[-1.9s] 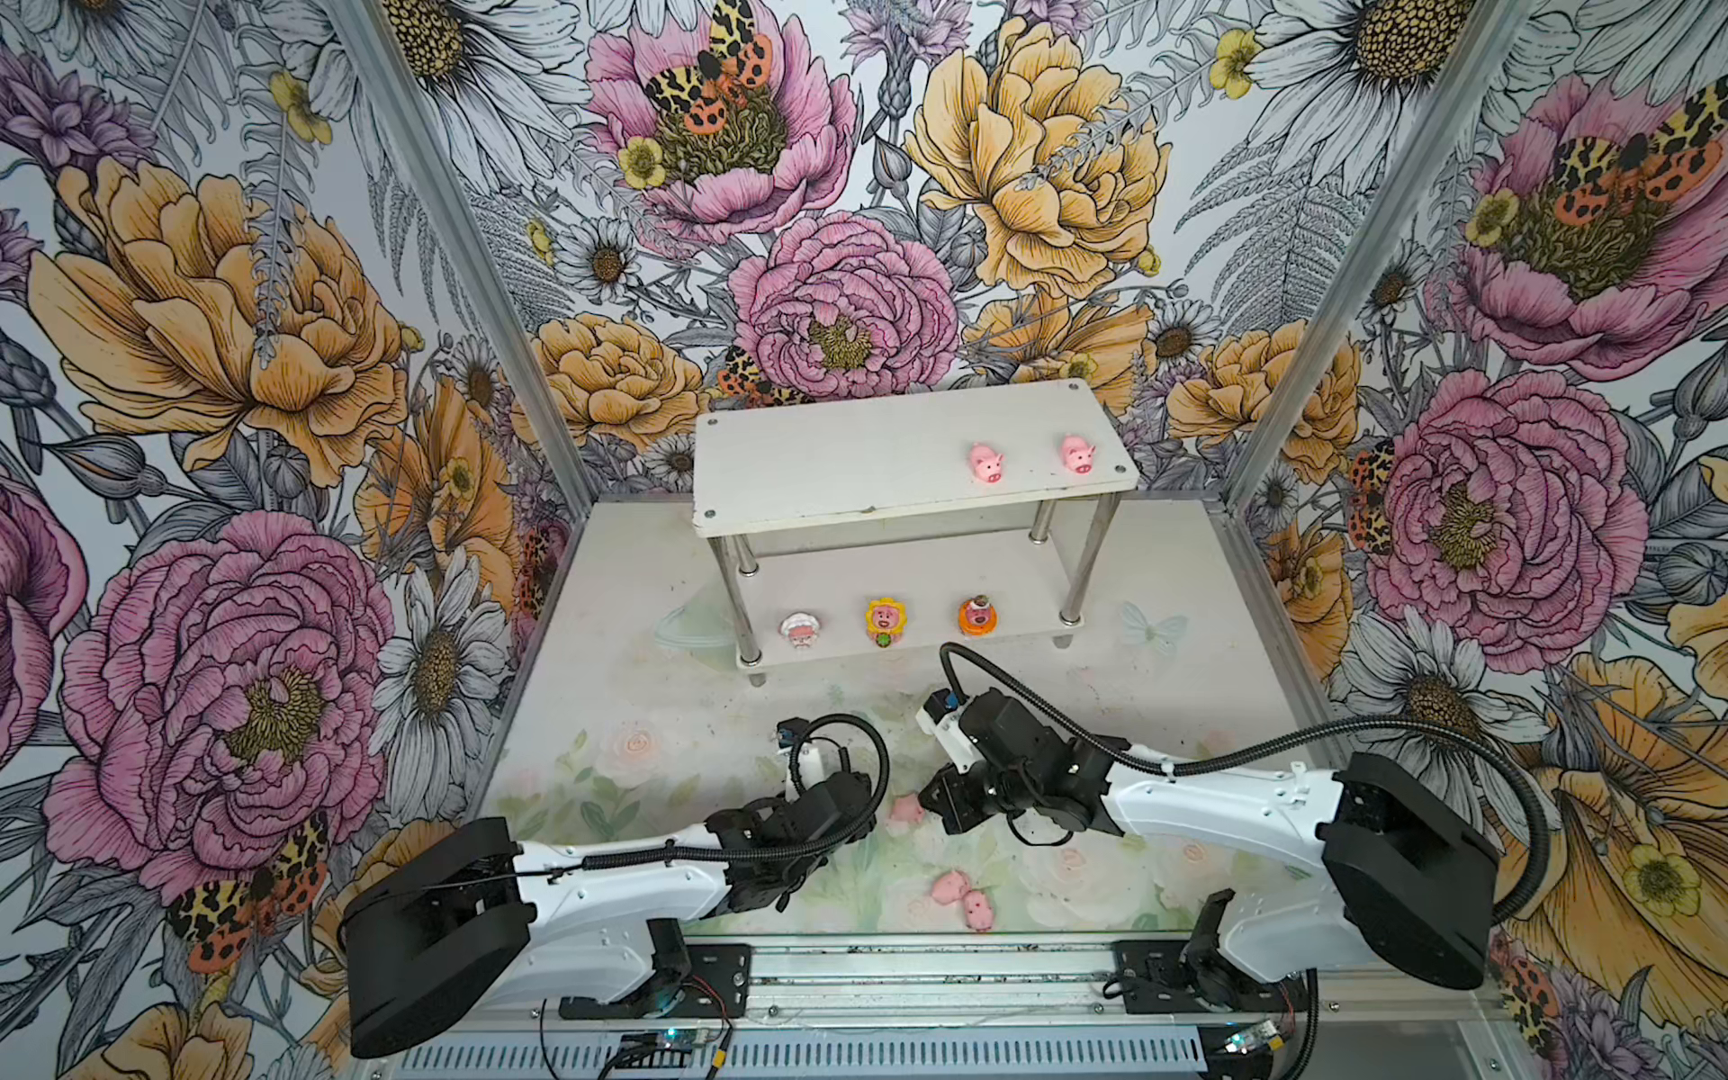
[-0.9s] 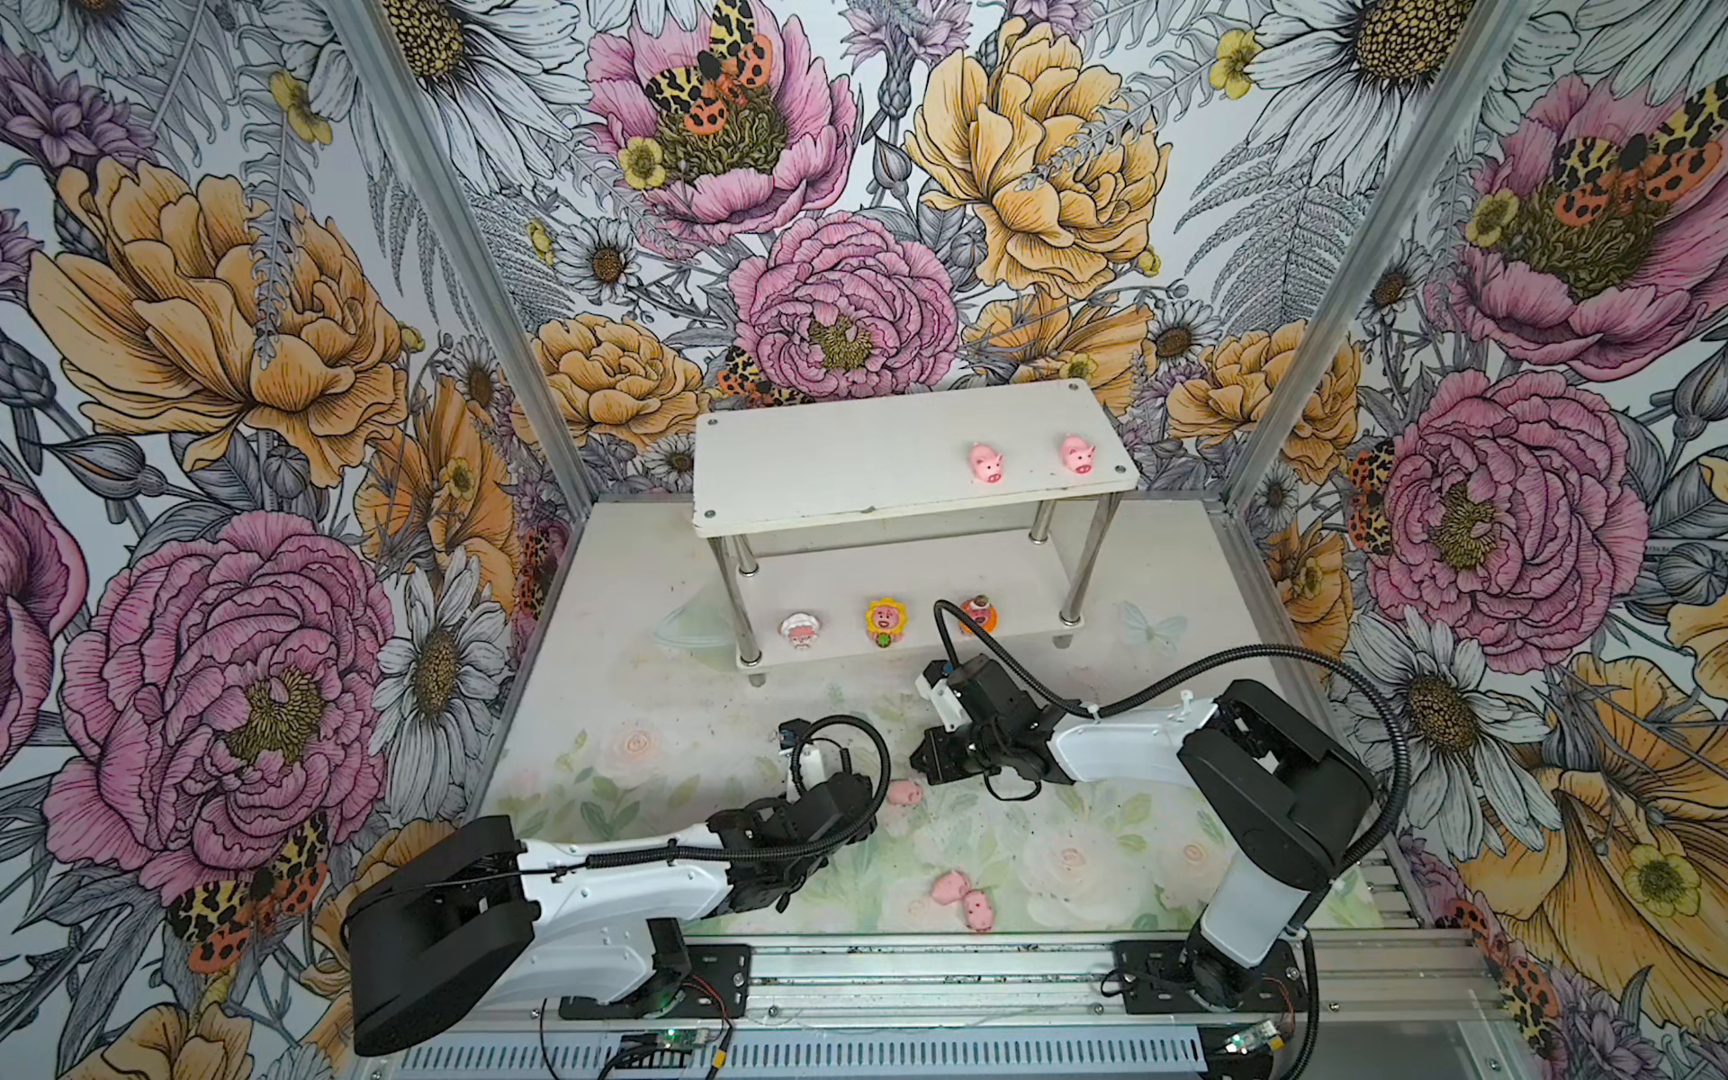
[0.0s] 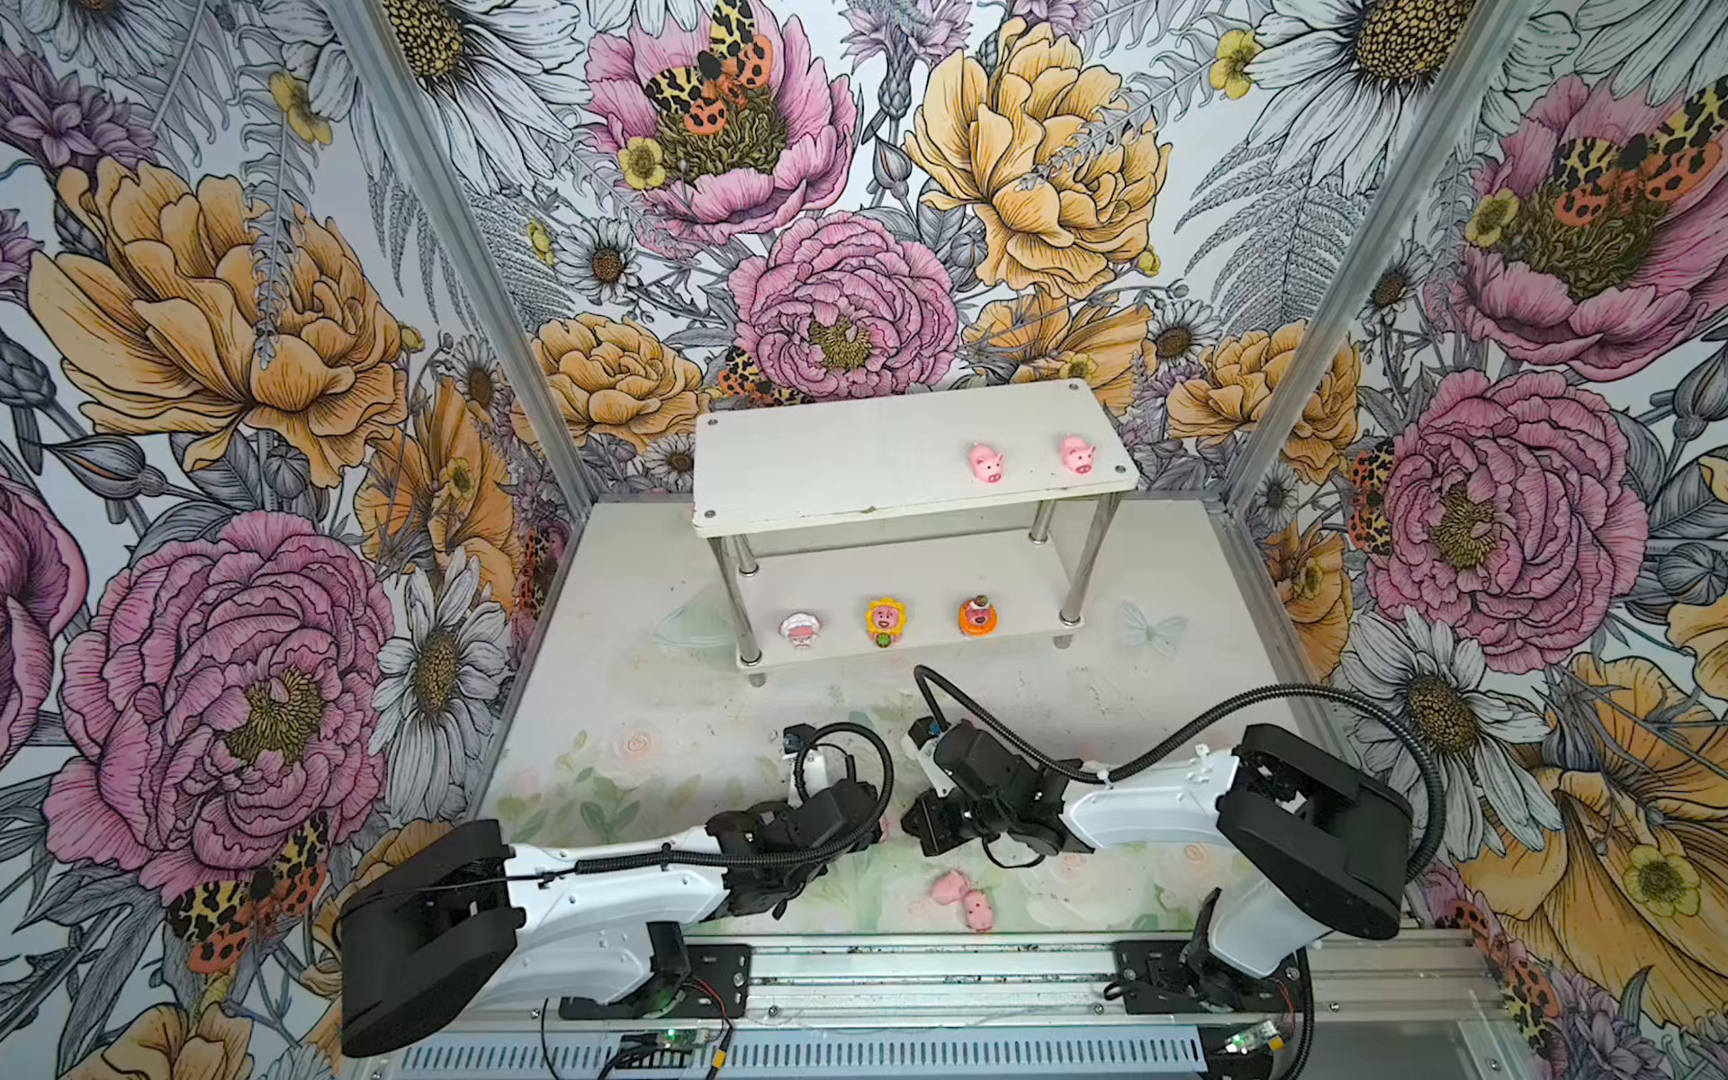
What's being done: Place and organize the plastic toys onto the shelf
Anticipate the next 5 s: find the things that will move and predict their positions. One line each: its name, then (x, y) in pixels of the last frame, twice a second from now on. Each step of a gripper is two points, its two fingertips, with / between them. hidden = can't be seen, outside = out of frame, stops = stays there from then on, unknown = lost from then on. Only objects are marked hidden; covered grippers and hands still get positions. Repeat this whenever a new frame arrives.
robot's left gripper: (825, 802)/(875, 793) (846, 822)/(896, 817) (859, 814)/(878, 812) (885, 632)/(909, 629) (928, 493)/(955, 493) (904, 462)/(931, 462) (892, 467)/(926, 466) (887, 465)/(910, 463) (863, 465)/(890, 463) (857, 470)/(903, 467) (802, 457)/(864, 448)
robot's right gripper: (905, 823)/(906, 822) (976, 766)/(978, 766) (987, 771)/(988, 771) (993, 784)/(995, 784) (985, 790)/(986, 789) stops

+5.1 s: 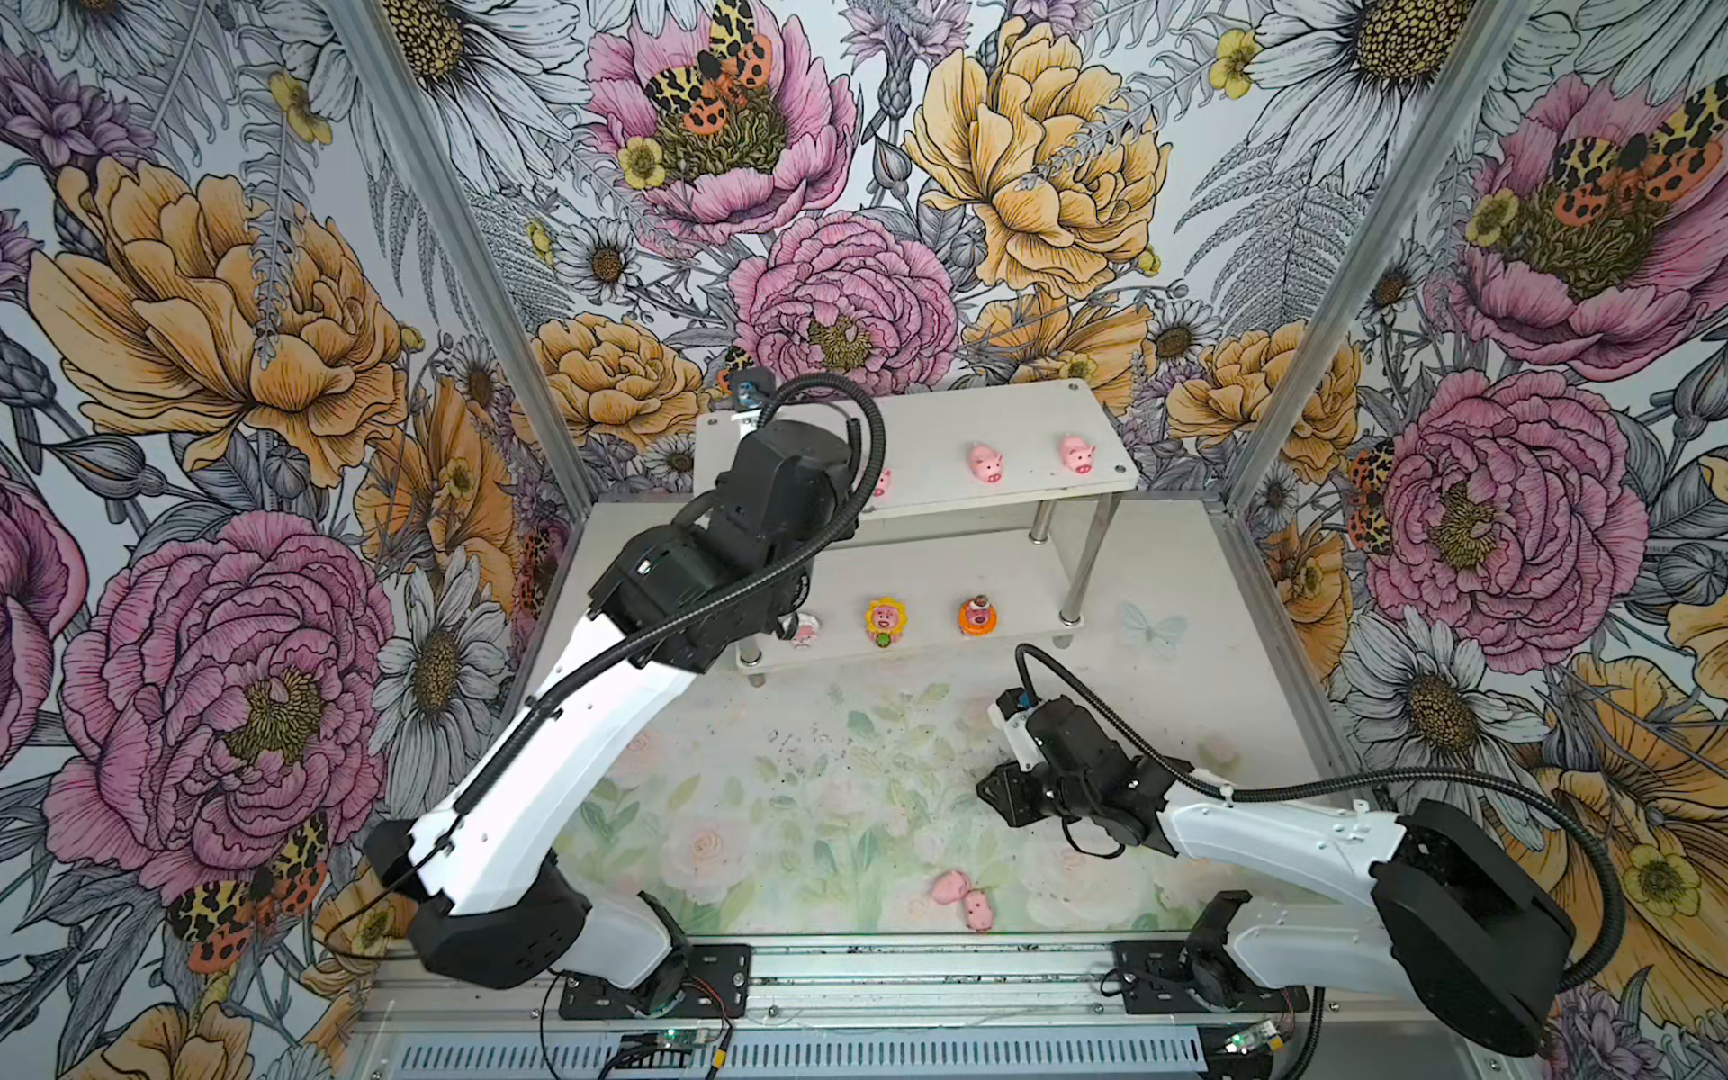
pink pig toy: (977, 910) (977, 910) hidden hidden hidden hidden hidden hidden hidden (861, 834) (851, 837)
robot's left gripper: (769, 473)/(832, 462) (728, 642)/(784, 631) (724, 708)/(775, 692) (729, 714)/(778, 698) (734, 730)/(782, 713) (734, 735)/(781, 718) (734, 738)/(781, 721) (736, 750)/(781, 733) (742, 775)/(786, 757) (744, 784)/(790, 764) (765, 807)/(819, 790)
robot's right gripper: (977, 792)/(990, 788) (972, 892)/(994, 872) (971, 919)/(982, 909) (988, 799)/(990, 798) (967, 788)/(982, 779) (912, 814)/(932, 802) (864, 836)/(893, 820) (868, 802)/(870, 801) (921, 812)/(922, 812) (876, 828)/(877, 828) (881, 812)/(883, 812)

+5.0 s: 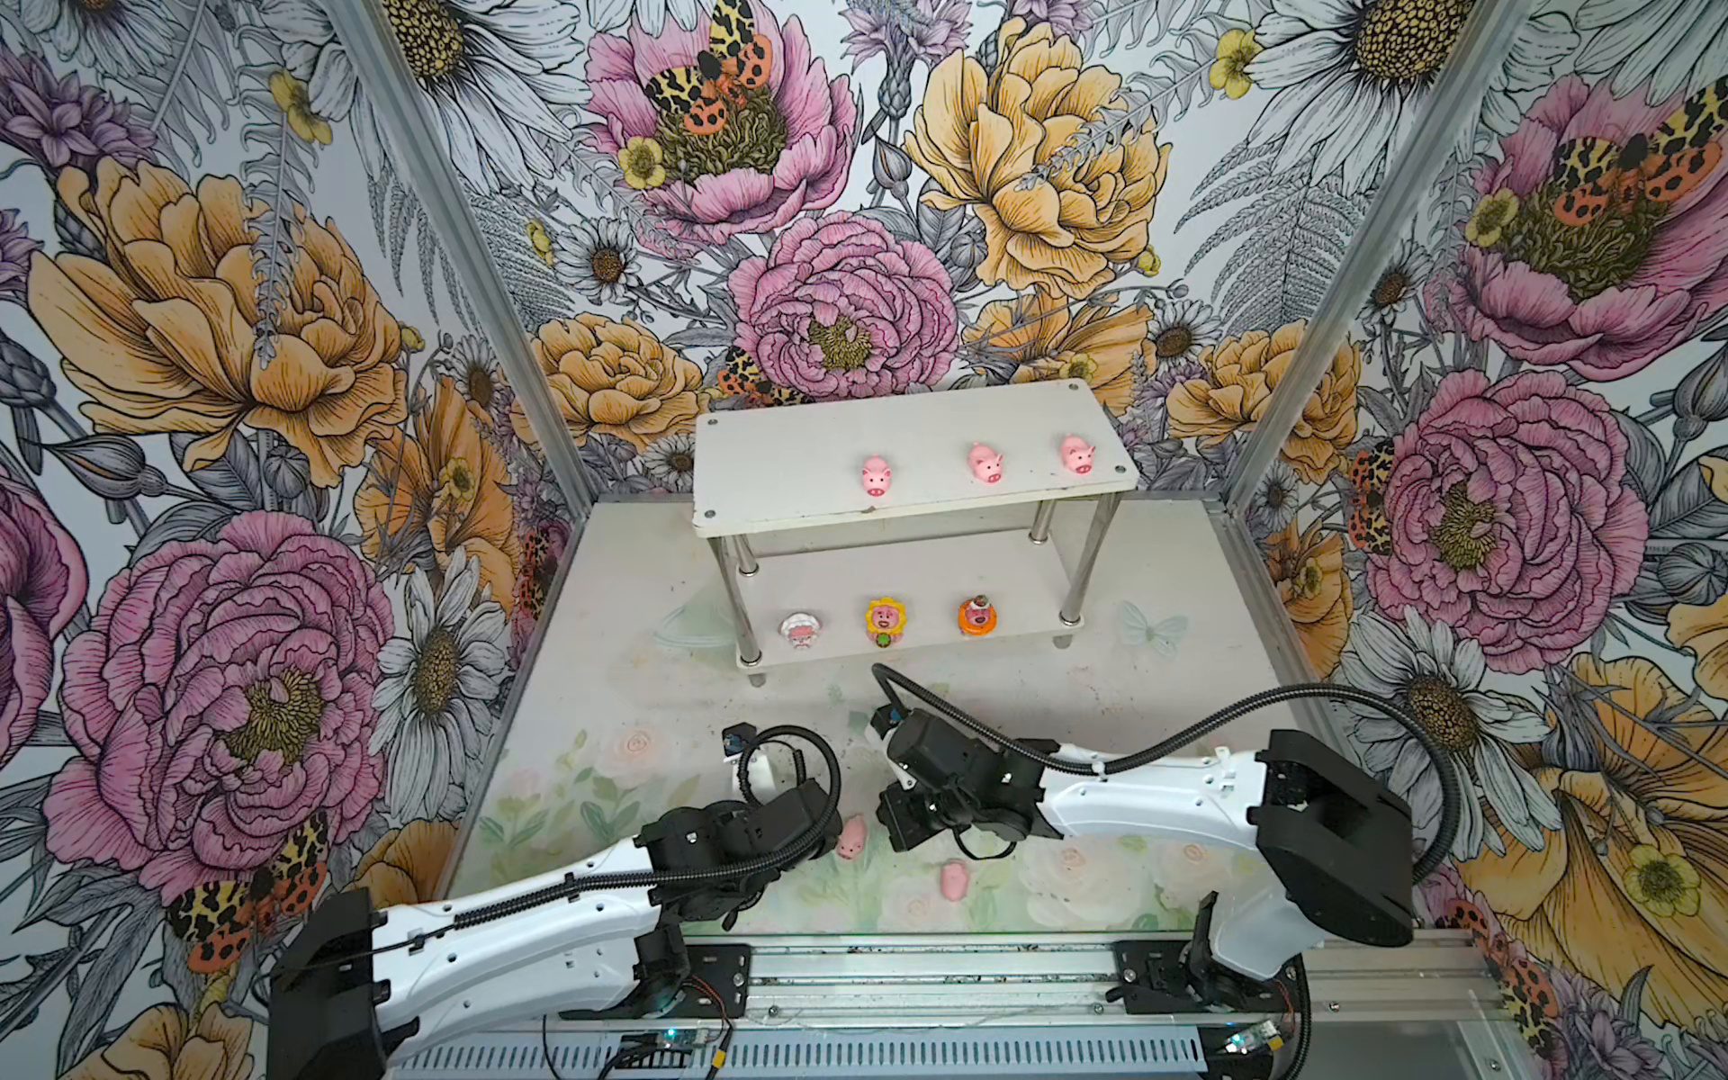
pink pig toy: (851, 837) hidden hidden hidden hidden hidden hidden hidden hidden (786, 483) (786, 483)
robot's left gripper: (765, 807)/(819, 790) (833, 830)/(888, 828) (848, 838)/(874, 836) (858, 804)/(871, 803) (799, 619)/(814, 616) (790, 478)/(809, 475) (786, 482)/(807, 479) (770, 482)/(807, 477) (765, 481)/(822, 475) (741, 640)/(804, 637) (773, 734)/(829, 728)
robot's right gripper: (881, 812)/(883, 812) (964, 769)/(966, 769) (966, 771)/(968, 770) (982, 769)/(984, 768) (993, 778)/(994, 778) (985, 778)/(986, 778) (983, 779)/(984, 779) (982, 783)/(984, 782) (982, 783)/(984, 782) (976, 797)/(990, 792) (985, 900)/(991, 896)

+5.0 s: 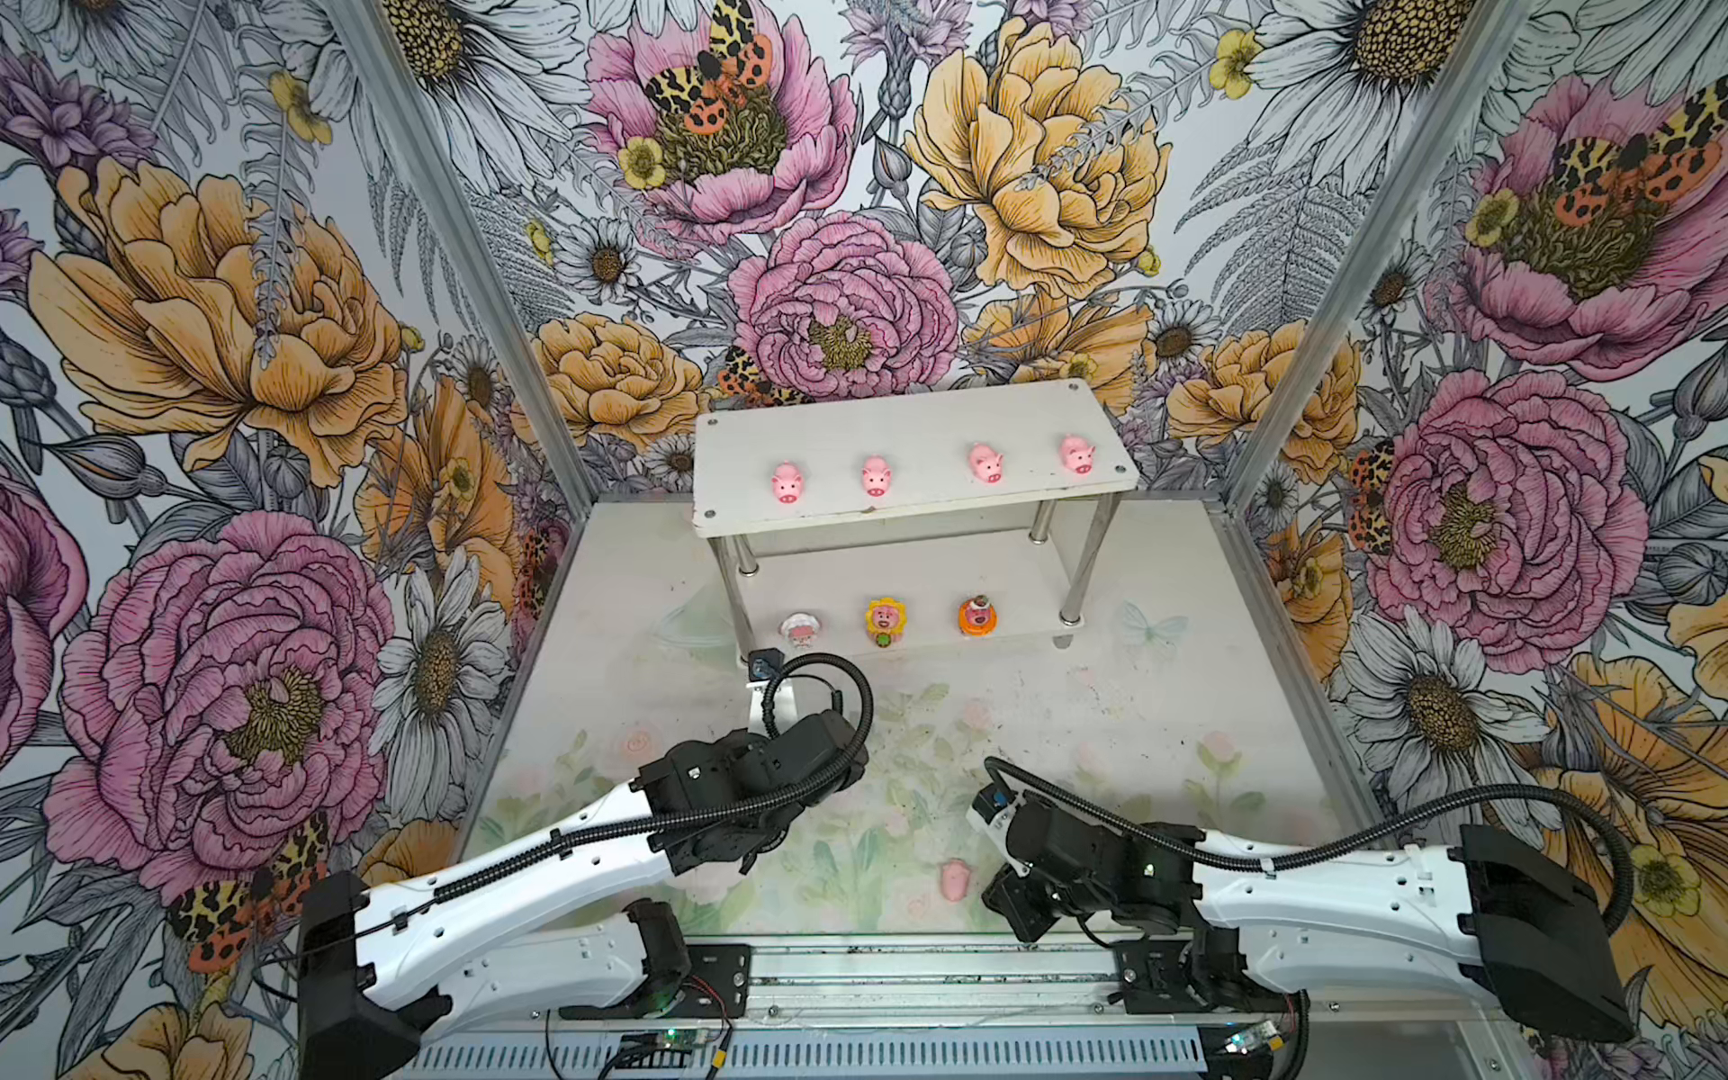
pink pig toy: (953, 880) (945, 874) (934, 861) (925, 865) (888, 877) hidden hidden hidden hidden hidden hidden
robot's left gripper: (773, 734)/(829, 728) (769, 754)/(822, 743) (776, 763)/(830, 752) (778, 776)/(834, 764) (785, 784)/(841, 773) (807, 852)/(870, 848) (845, 871)/(903, 870) (867, 867)/(888, 865) (816, 764)/(830, 759) (741, 574)/(760, 570) (684, 500)/(705, 499)
robot's right gripper: (985, 900)/(991, 896) (929, 887)/(931, 886) (916, 774)/(918, 772) (965, 837)/(966, 836) (894, 897)/(895, 895) (910, 867)/(912, 866) (984, 811)/(987, 809) (995, 806)/(998, 805) (997, 817)/(999, 816) (987, 840)/(988, 839) (979, 844)/(980, 843)

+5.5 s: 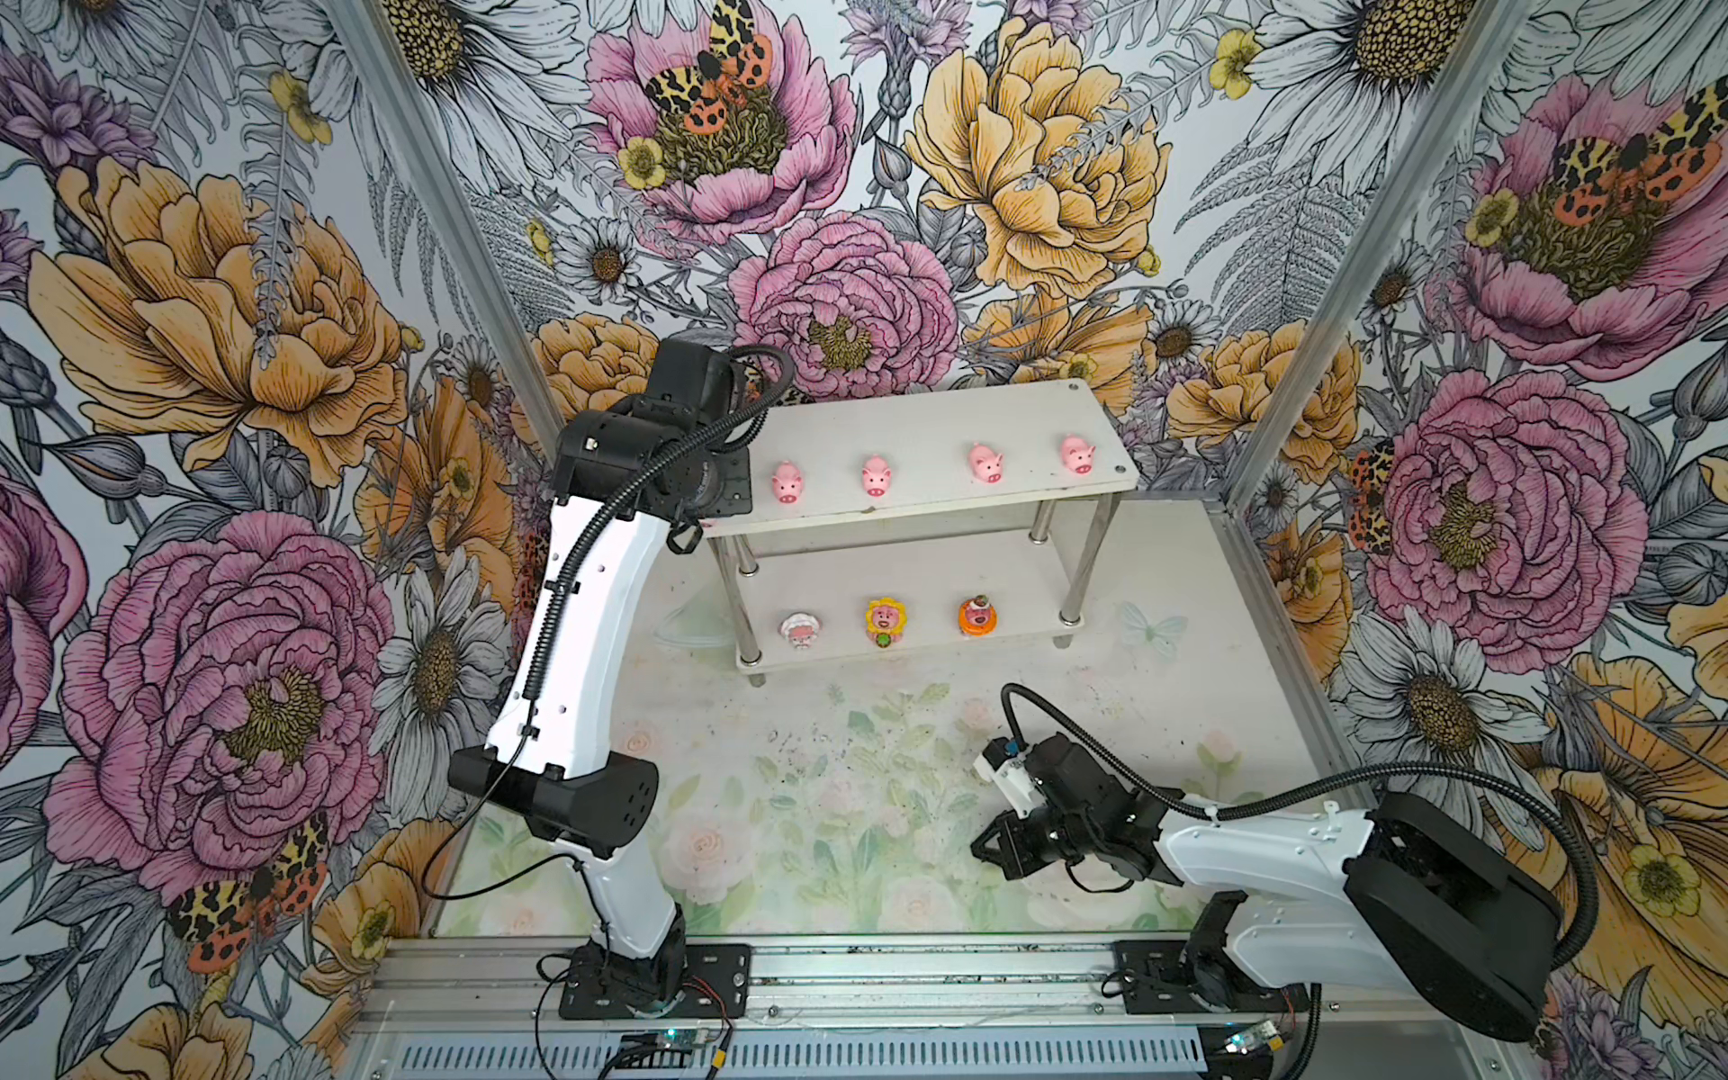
robot's left gripper: (702, 489)/(722, 488) (713, 480)/(733, 479) (716, 475)/(737, 473) (711, 476)/(731, 472) (716, 473)/(735, 468) (715, 479)/(739, 472) (703, 481)/(744, 469) (676, 471)/(727, 456) (752, 481)/(811, 476) (779, 487)/(835, 485) (773, 480)/(826, 478)

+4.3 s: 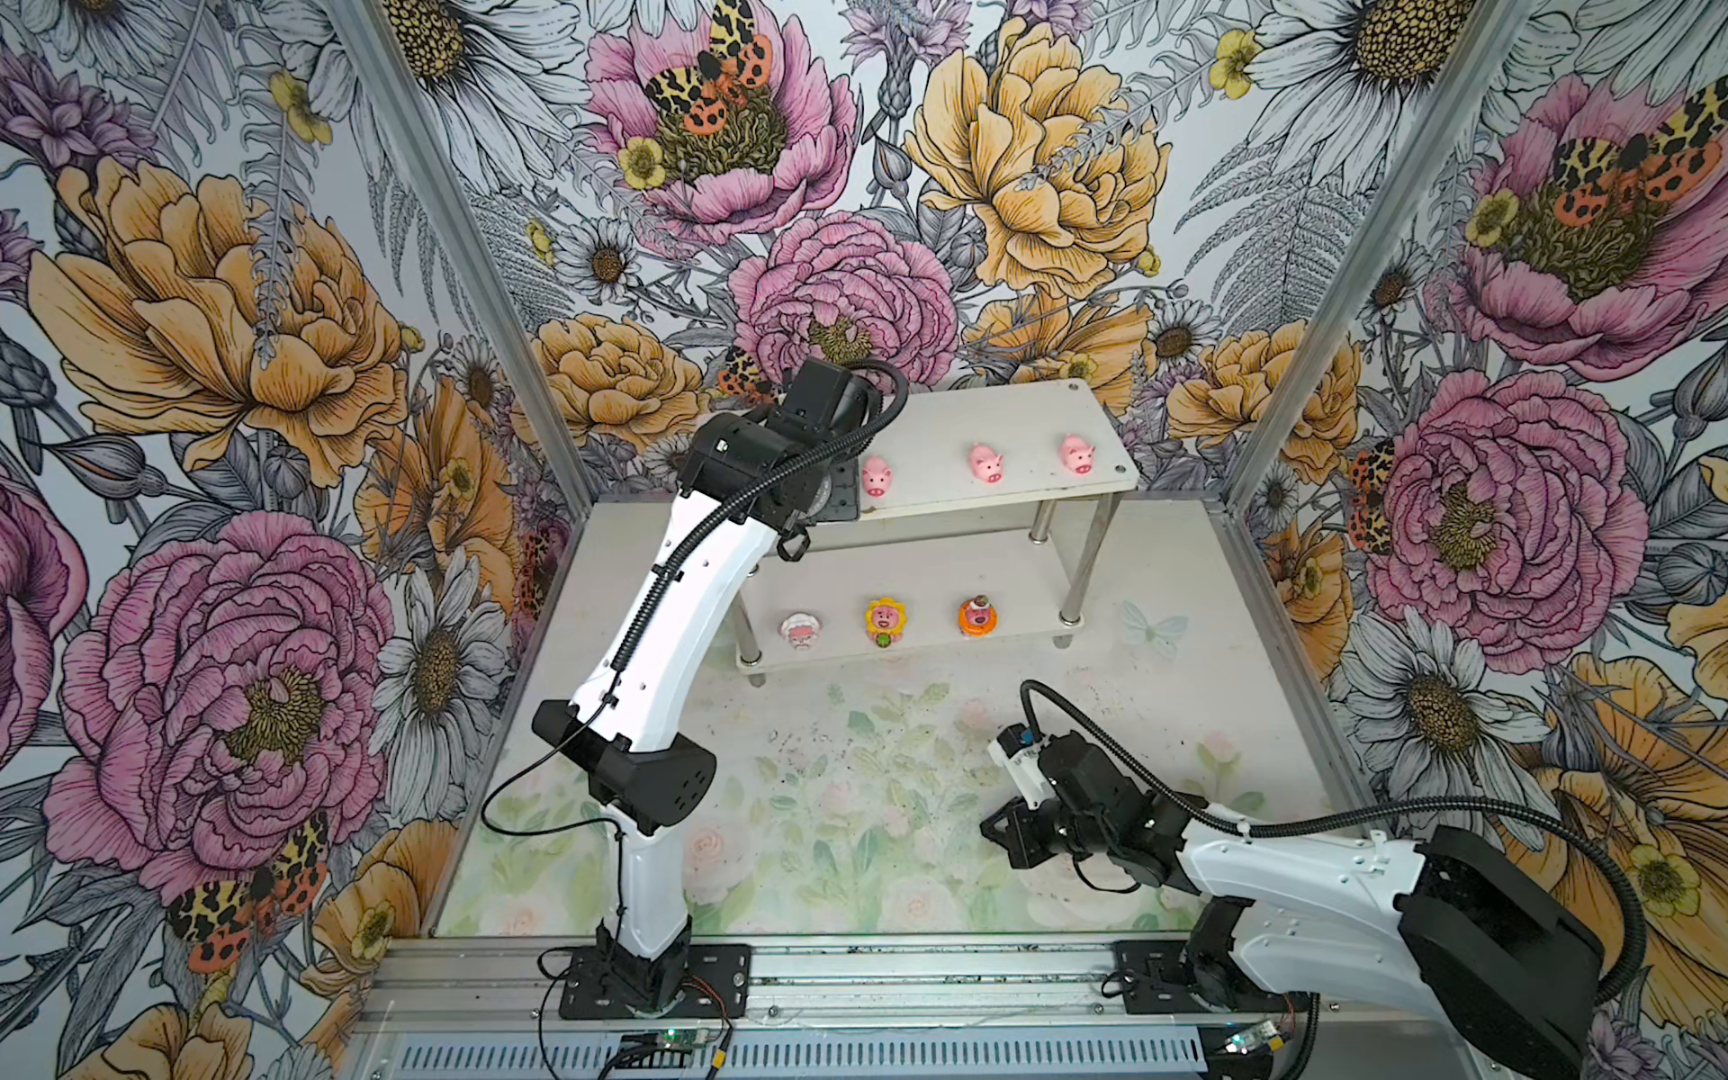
robot's left gripper: (781, 492)/(838, 490) (779, 484)/(832, 482) (785, 477)/(828, 475) (794, 479)/(820, 478) (790, 482)/(823, 481) (783, 472)/(835, 469) (819, 461)/(885, 463) (833, 473)/(894, 475) (859, 475)/(898, 475) (871, 474)/(899, 473) (880, 471)/(907, 470)

